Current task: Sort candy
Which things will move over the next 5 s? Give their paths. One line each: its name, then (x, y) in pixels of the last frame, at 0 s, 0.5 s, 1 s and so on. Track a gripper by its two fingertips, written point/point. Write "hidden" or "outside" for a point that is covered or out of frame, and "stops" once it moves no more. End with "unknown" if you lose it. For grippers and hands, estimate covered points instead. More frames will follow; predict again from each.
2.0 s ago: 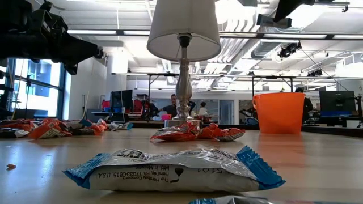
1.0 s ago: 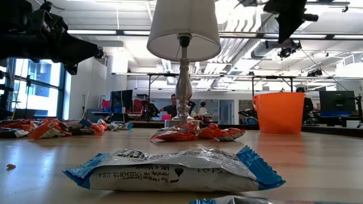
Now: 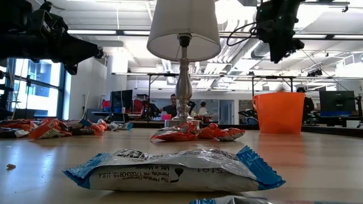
robot's right gripper: (272, 61)/(275, 63) (271, 56)/(273, 60) (248, 55)/(249, 57) (243, 58)/(241, 60) (229, 73)/(226, 73) (203, 82)/(202, 80) (188, 103)/(186, 100) (181, 99)/(181, 97) (181, 109)/(179, 105) (178, 128)/(175, 121) (173, 130)/(170, 123)

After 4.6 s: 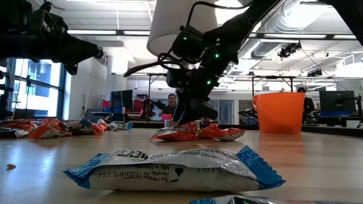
white and blue Hershey's candy bar: (175, 131) (174, 131) (174, 131) (180, 126) (185, 122) (214, 106) (248, 86) (260, 86) (271, 87) hidden hidden
robot's right gripper: (177, 127)/(174, 120) (171, 133)/(168, 126) (170, 134)/(169, 131) (170, 133)/(170, 133) (183, 121)/(183, 121) (212, 105)/(212, 105) (248, 85)/(248, 85) (272, 70)/(272, 70) (272, 77)/(272, 77) (274, 77)/(276, 77) (271, 69)/(272, 72)

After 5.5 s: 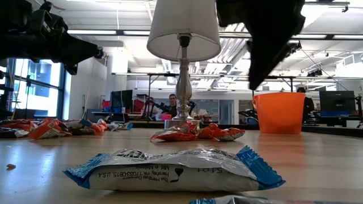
white and blue Hershey's candy bar: (175, 170) (175, 170) (175, 170) (163, 161) (174, 158) (223, 105) (249, 37) (276, 62) (279, 78) hidden hidden
robot's right gripper: (252, 82)/(252, 88) (243, 56)/(239, 70) (201, 134)/(199, 130) (191, 203)/(188, 180) (196, 186)/(195, 182) (237, 91)/(236, 91) (251, 41)/(250, 41) (287, 66)/(287, 66) (277, 81)/(278, 80) (278, 76)/(280, 78) (287, 53)/(285, 63)

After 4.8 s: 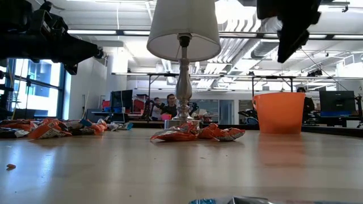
white and blue Hershey's candy bar: (255, 202) (255, 202) (256, 203) (257, 203) (263, 193) (261, 170) (250, 127) (254, 82) (262, 79) (270, 76) (275, 74)
robot's right gripper: (280, 56)/(280, 63) (305, 66)/(294, 79) (358, 29)/(313, 70) outside outside outside outside (281, 57)/(281, 57) (280, 43)/(280, 43) (281, 77)/(281, 76) (279, 80)/(280, 80)

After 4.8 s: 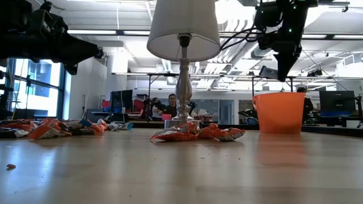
robot's left gripper: (99, 52)/(98, 48) (99, 51)/(98, 48) (99, 52)/(98, 48) (99, 52)/(98, 48) (100, 51)/(99, 48) (99, 52)/(99, 47) (95, 45)/(94, 39) (97, 40)/(95, 34) (95, 44)/(94, 38) (103, 50)/(102, 45) (103, 50)/(102, 45)
robot's right gripper: (279, 80)/(279, 80) (280, 80)/(283, 80) (259, 54)/(259, 63) outside/(253, 13) outside/(241, 7) (233, 29)/(239, 34) (235, 32)/(242, 42) (239, 34)/(247, 47) (240, 39)/(247, 52) (240, 46)/(246, 59) (238, 47)/(245, 59)

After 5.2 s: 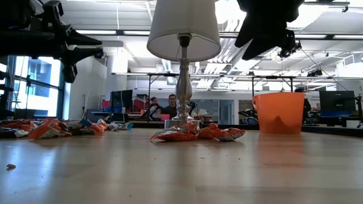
robot's left gripper: (103, 50)/(102, 45) (102, 64)/(103, 59) (102, 67)/(103, 63) (102, 67)/(102, 62) (102, 37)/(101, 34) (120, 25)/(120, 24) (128, 76)/(128, 75) (143, 82)/(141, 79) (168, 73)/(163, 68) (171, 93)/(171, 91) (171, 95)/(168, 99)
robot's right gripper: (238, 47)/(244, 59) (236, 47)/(243, 59) (234, 48)/(241, 58) (231, 52)/(238, 61) (231, 53)/(238, 62) (232, 52)/(240, 63) (258, 67)/(264, 75) (270, 73)/(276, 80) (272, 73)/(277, 80) (284, 78)/(287, 83) (285, 79)/(289, 84)

